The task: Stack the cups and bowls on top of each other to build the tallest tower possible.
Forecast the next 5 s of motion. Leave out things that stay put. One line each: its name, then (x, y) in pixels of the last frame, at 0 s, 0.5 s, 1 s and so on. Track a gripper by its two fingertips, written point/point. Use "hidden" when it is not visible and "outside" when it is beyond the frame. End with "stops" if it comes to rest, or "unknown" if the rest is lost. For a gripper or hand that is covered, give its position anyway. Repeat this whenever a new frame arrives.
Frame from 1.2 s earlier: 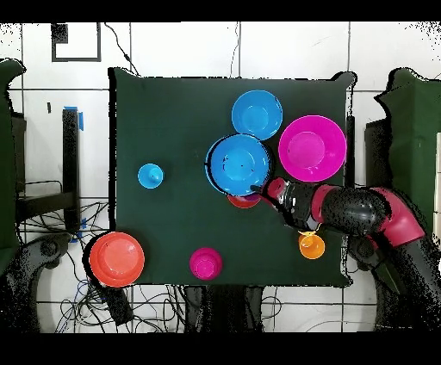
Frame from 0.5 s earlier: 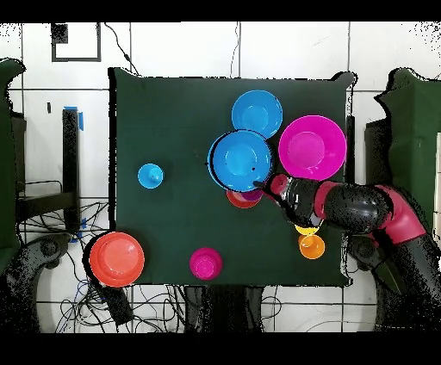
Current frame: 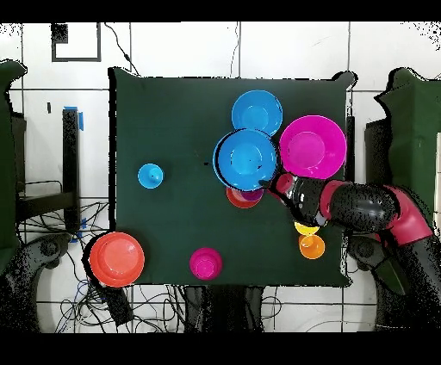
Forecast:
blue plastic bowl: (247, 160) (255, 165) (256, 174) (249, 186) (240, 189) (239, 197) (255, 234) (260, 262) (260, 258) stops
gripper: (265, 182)/(265, 182) (273, 188)/(273, 188) (275, 196)/(275, 196) (262, 207)/(262, 207) (254, 208)/(254, 208) (250, 203)/(258, 209) (277, 206)/(289, 210) (299, 209)/(313, 215) (319, 209)/(330, 219) (328, 211)/(338, 223) (308, 189)/(317, 200)

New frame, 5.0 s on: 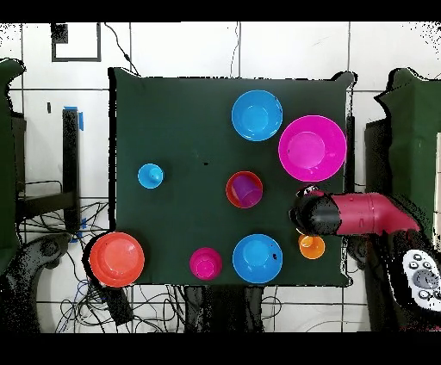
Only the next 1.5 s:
gripper: (303, 186)/(311, 196) (275, 179)/(280, 189) (276, 179)/(281, 189) (280, 179)/(284, 188)

